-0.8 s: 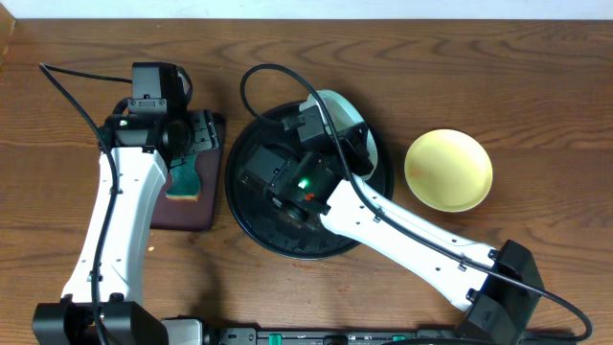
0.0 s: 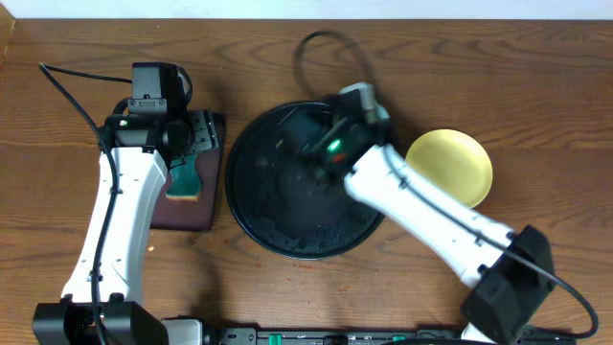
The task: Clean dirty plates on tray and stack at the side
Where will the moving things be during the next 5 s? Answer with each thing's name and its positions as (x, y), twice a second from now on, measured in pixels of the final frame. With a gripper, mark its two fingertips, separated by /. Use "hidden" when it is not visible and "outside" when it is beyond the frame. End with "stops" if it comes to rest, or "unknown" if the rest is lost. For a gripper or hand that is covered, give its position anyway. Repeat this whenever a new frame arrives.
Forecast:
pale green plate: (365, 129) (413, 146) (463, 150) (449, 170) stops
robot's left gripper: (171, 136)/(207, 128) (171, 136)/(207, 128) (172, 136)/(208, 128) (172, 136)/(208, 128) (172, 136)/(208, 128) (173, 136)/(208, 128) (173, 136)/(208, 128) (173, 136)/(208, 128) (173, 136)/(208, 128) (173, 136)/(208, 128) (163, 124)/(201, 116)
robot's right gripper: (395, 130)/(395, 130) (460, 135)/(460, 135) (509, 155)/(509, 155) (481, 173)/(501, 180) (495, 153)/(553, 170) (536, 193)/(610, 210) (499, 172)/(560, 181) (458, 192)/(512, 193) stops

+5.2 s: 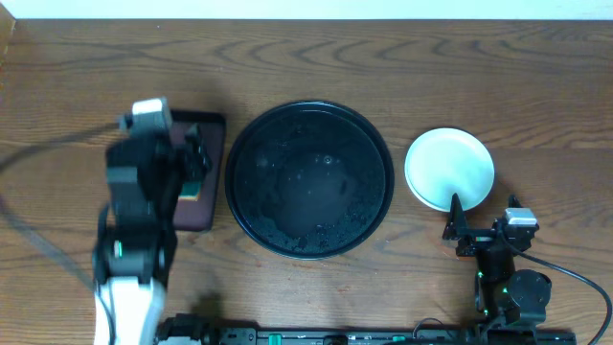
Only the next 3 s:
robot's left gripper: (153, 130)/(193, 125) (153, 180)/(195, 178) (165, 199)/(205, 199) stops

